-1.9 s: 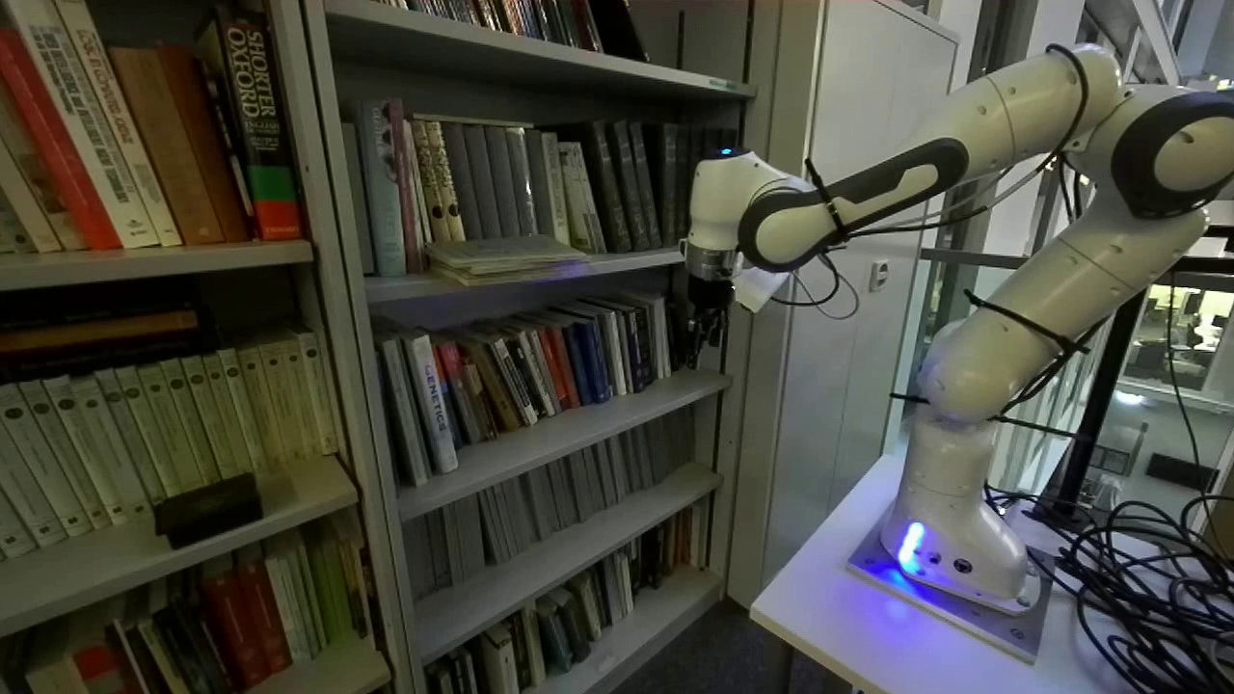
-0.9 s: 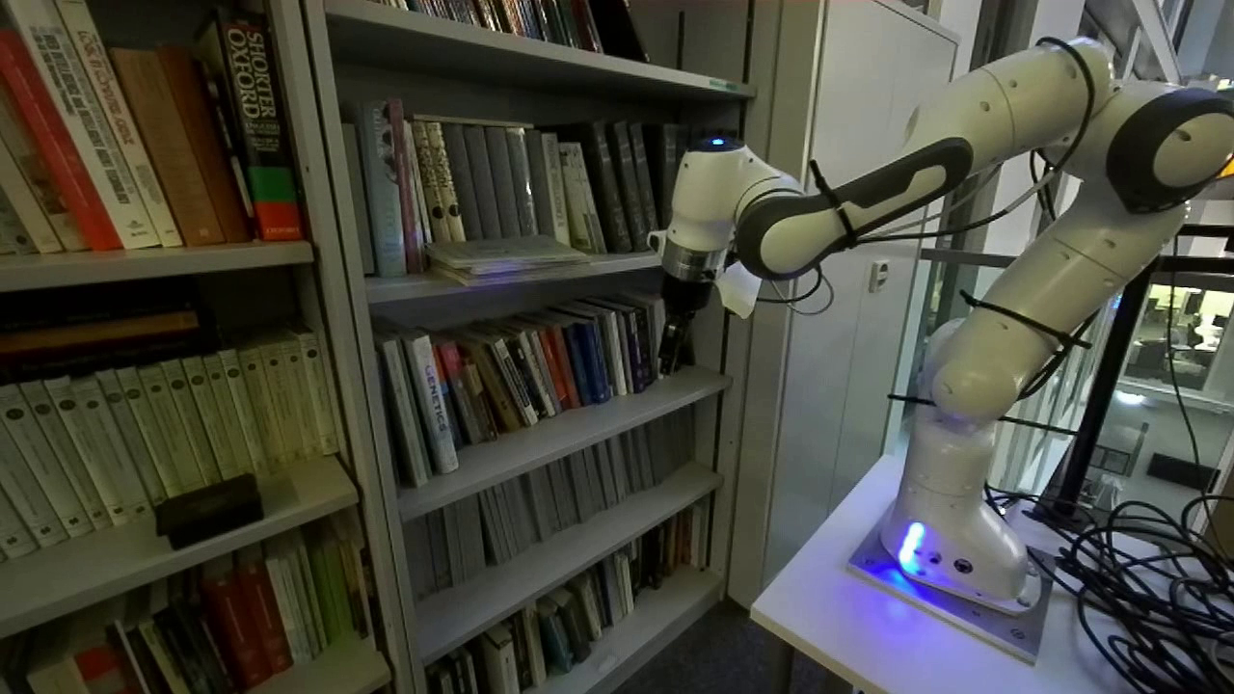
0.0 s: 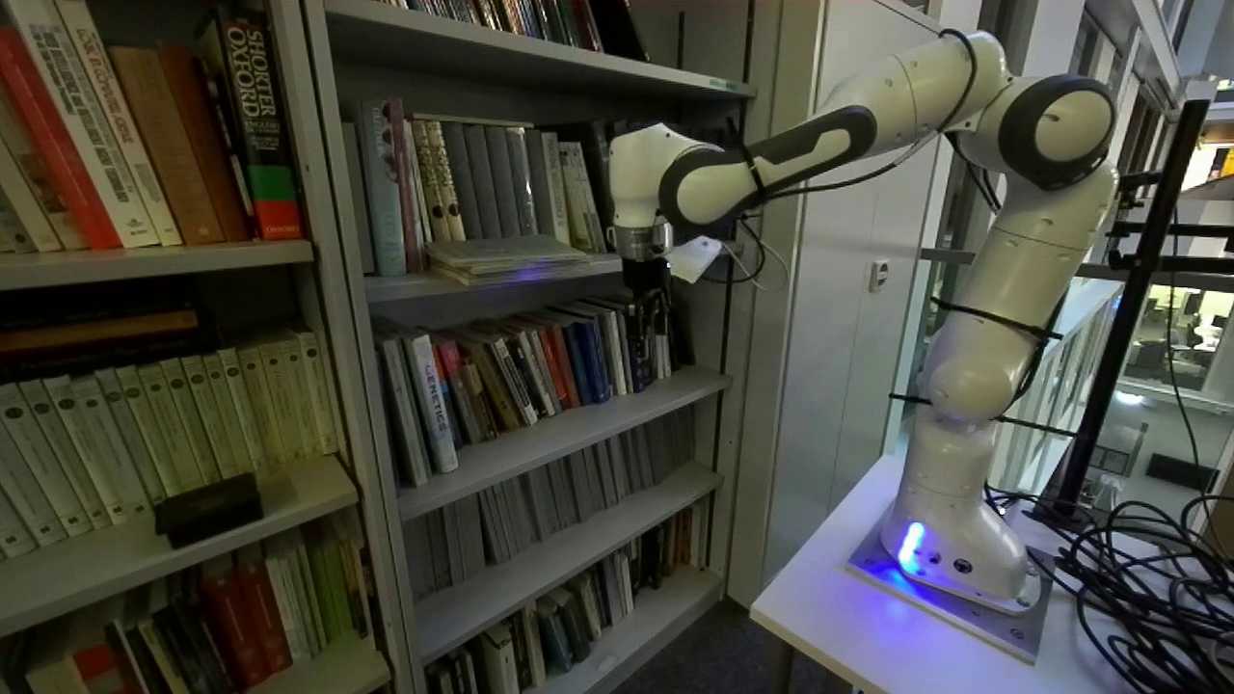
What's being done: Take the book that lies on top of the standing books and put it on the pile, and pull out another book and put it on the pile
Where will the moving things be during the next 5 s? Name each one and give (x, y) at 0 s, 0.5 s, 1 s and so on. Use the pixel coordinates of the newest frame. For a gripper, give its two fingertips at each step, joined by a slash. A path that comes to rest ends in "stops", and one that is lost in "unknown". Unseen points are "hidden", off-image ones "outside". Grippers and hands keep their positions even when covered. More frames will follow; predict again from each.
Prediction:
gripper: (659, 334)/(641, 356) (619, 331)/(598, 340) (598, 312)/(576, 318) (599, 319)/(578, 328) (574, 292)/(553, 301) (564, 280)/(542, 286) (555, 279)/(526, 283) (546, 278)/(506, 274) (545, 278)/(504, 273) (560, 285)/(524, 287) (580, 253)/(550, 267)

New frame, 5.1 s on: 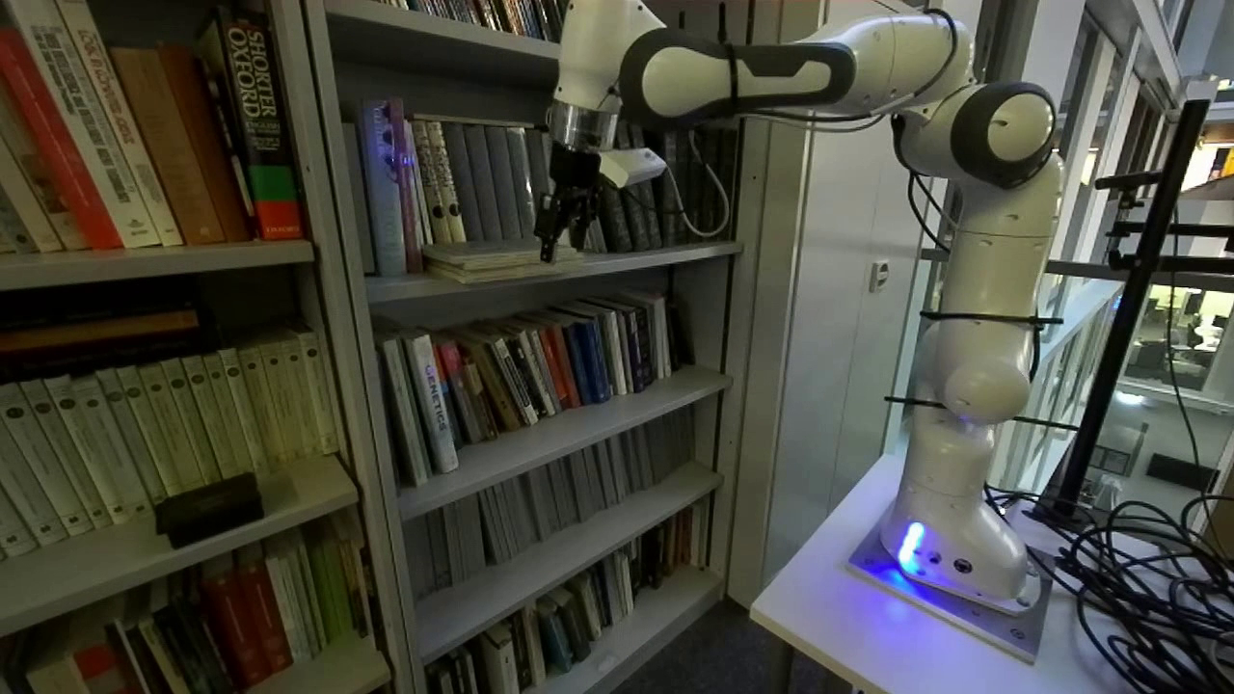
gripper: (576, 247)/(547, 261) (577, 241)/(555, 268) (576, 239)/(555, 267) (556, 194)/(546, 232) (529, 177)/(534, 224) (524, 174)/(532, 223) (504, 140)/(515, 193) (465, 103)/(481, 158) (462, 101)/(478, 157) (472, 75)/(481, 129) (485, 118)/(492, 168)

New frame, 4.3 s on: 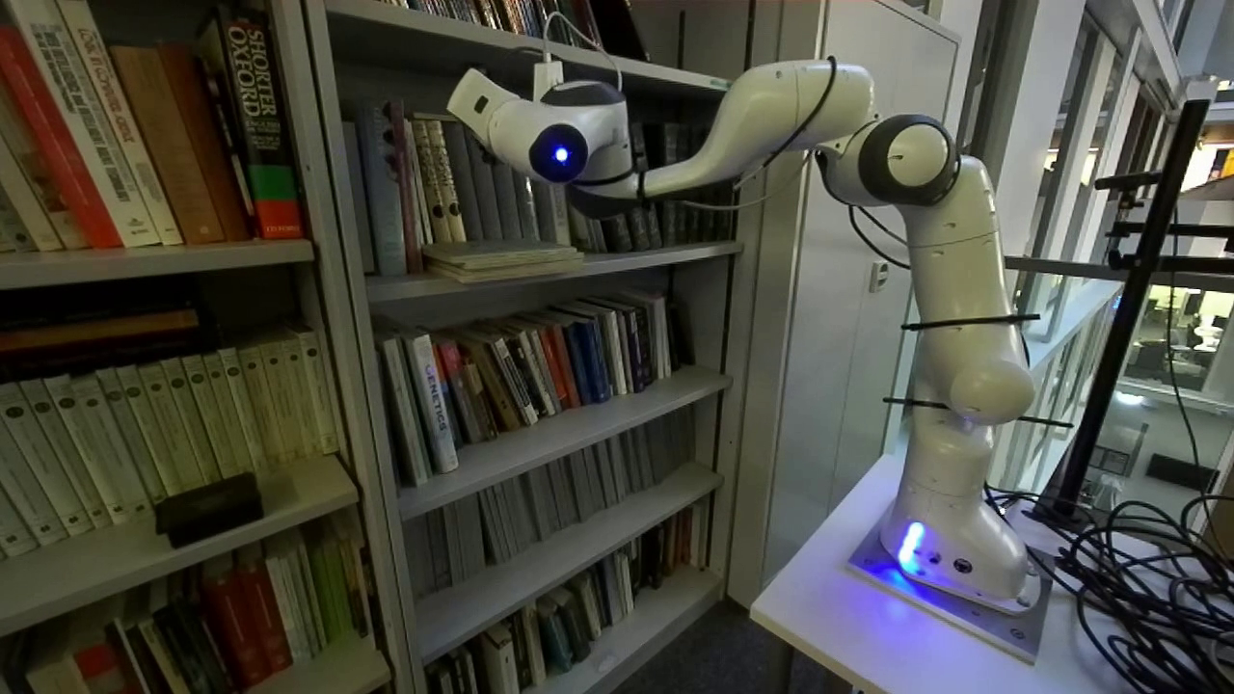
gripper: (464, 79)/(475, 134) (485, 107)/(492, 158) (487, 113)/(494, 163) (487, 88)/(493, 140) (481, 80)/(488, 131) (478, 83)/(486, 133) (478, 83)/(488, 133) (480, 74)/(489, 124) (478, 77)/(488, 127) (479, 88)/(486, 124) (484, 98)/(485, 106)

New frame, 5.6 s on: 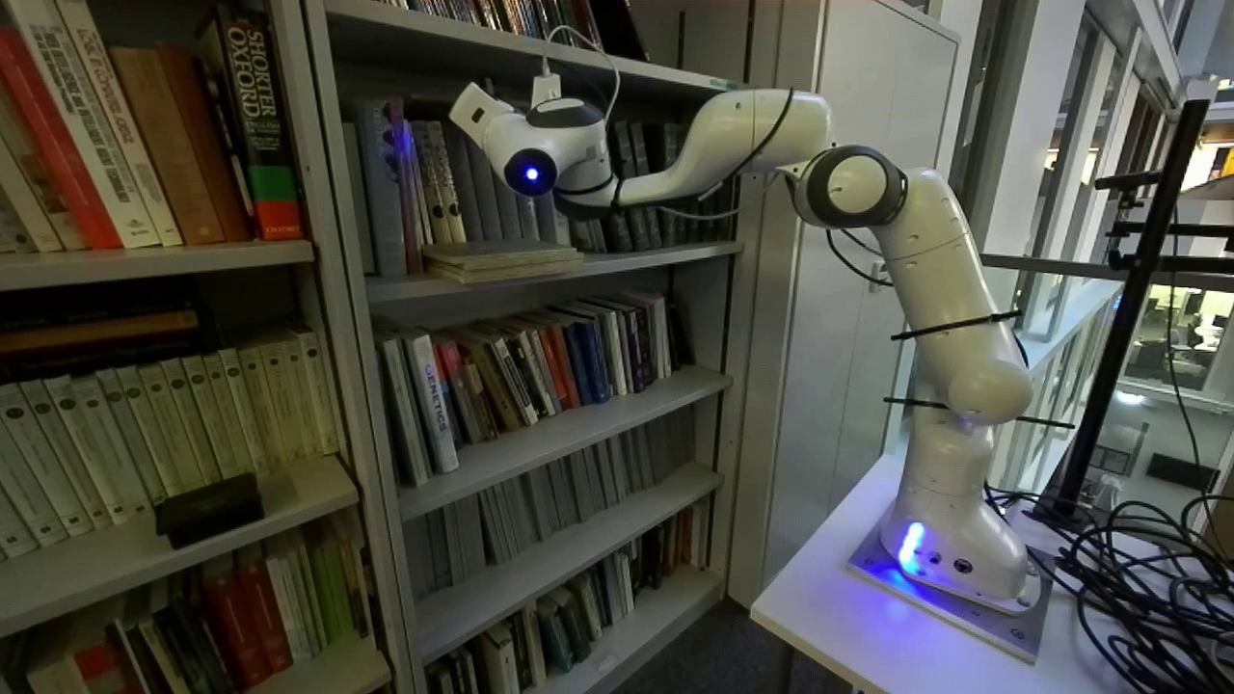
gripper: (484, 97)/(485, 101) (482, 81)/(488, 115) (482, 67)/(490, 117) (482, 69)/(489, 118) (479, 80)/(488, 128) (476, 94)/(483, 125) (480, 112)/(480, 115) (480, 111)/(480, 111) (477, 80)/(477, 80) (472, 64)/(472, 64) (474, 106)/(474, 108)

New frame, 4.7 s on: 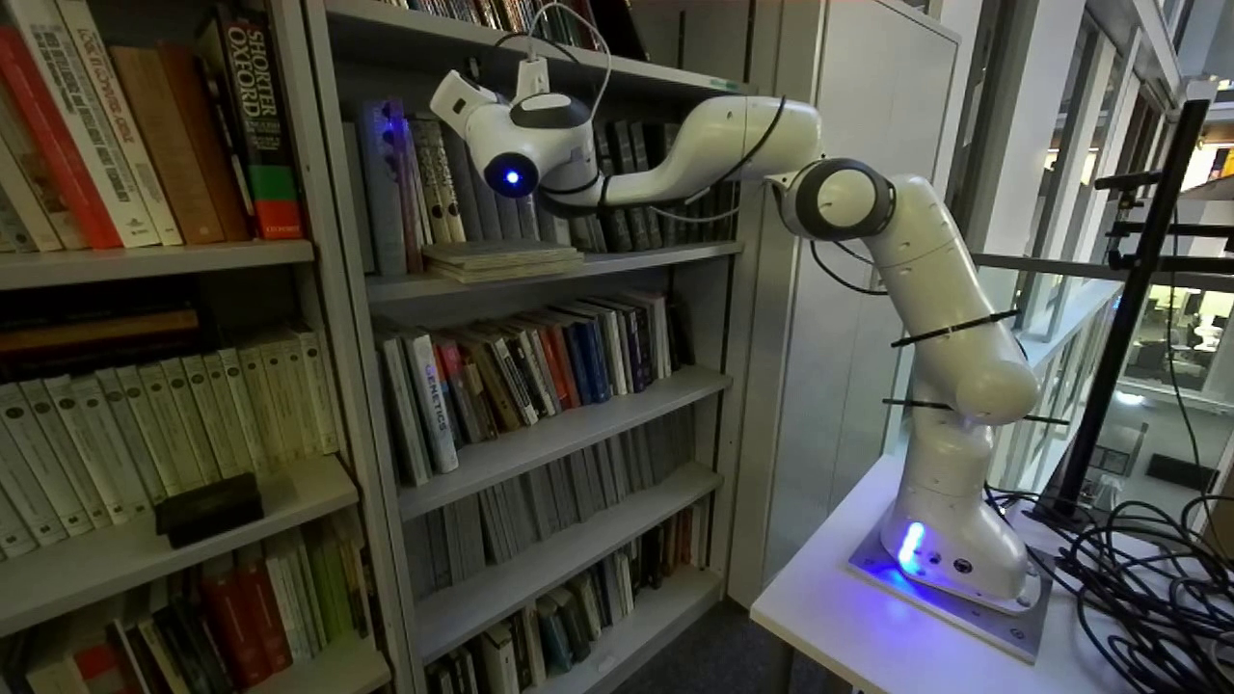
gripper: (471, 74)/(471, 74) (476, 109)/(478, 120) (477, 90)/(486, 130) (485, 98)/(491, 123) (485, 95)/(495, 132) (482, 101)/(492, 133) (478, 95)/(492, 133) (474, 108)/(485, 136) (477, 113)/(481, 124) (480, 113)/(480, 113) (480, 111)/(480, 111)

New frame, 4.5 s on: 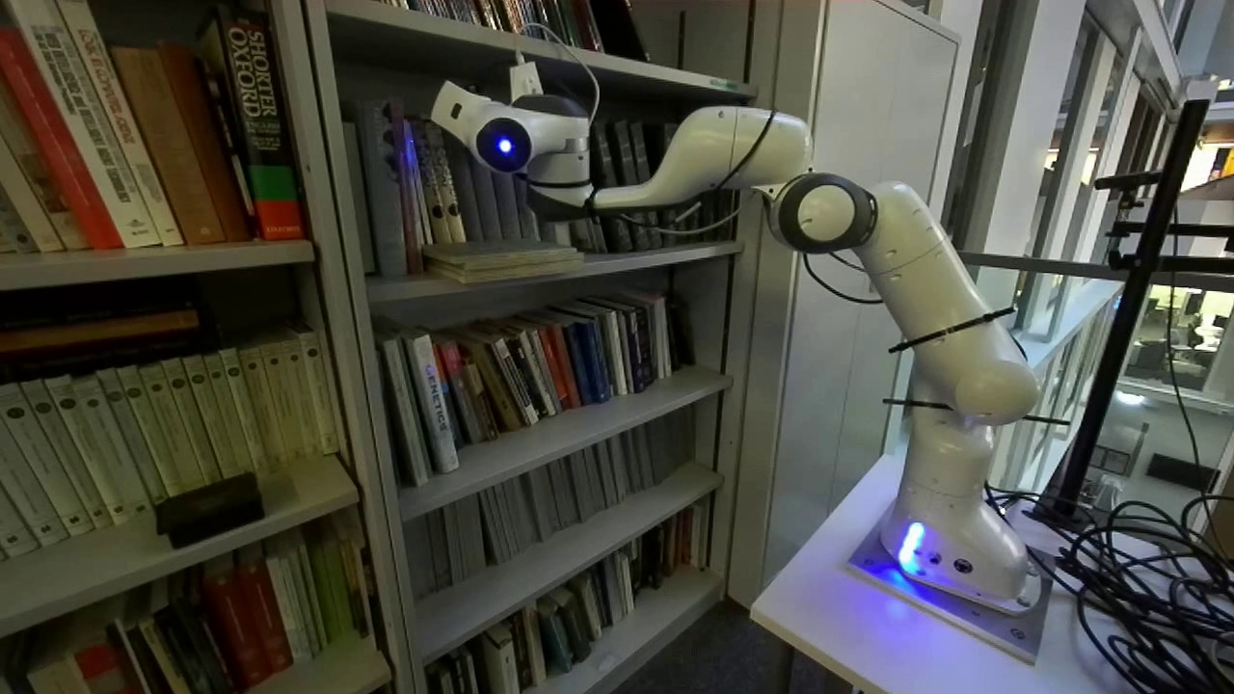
thin grey book: (472, 118) (476, 116) (480, 114) (488, 111) (495, 113) (534, 241) (539, 243) stops
gripper: (480, 113)/(480, 113) (480, 111)/(480, 111) (479, 98)/(479, 98) (494, 94)/(494, 94) (513, 56)/(513, 56) (537, 45)/(537, 45) (536, 49)/(536, 49) (536, 49)/(536, 49) (535, 49)/(536, 50) (547, 67)/(553, 102) (598, 93)/(607, 148)

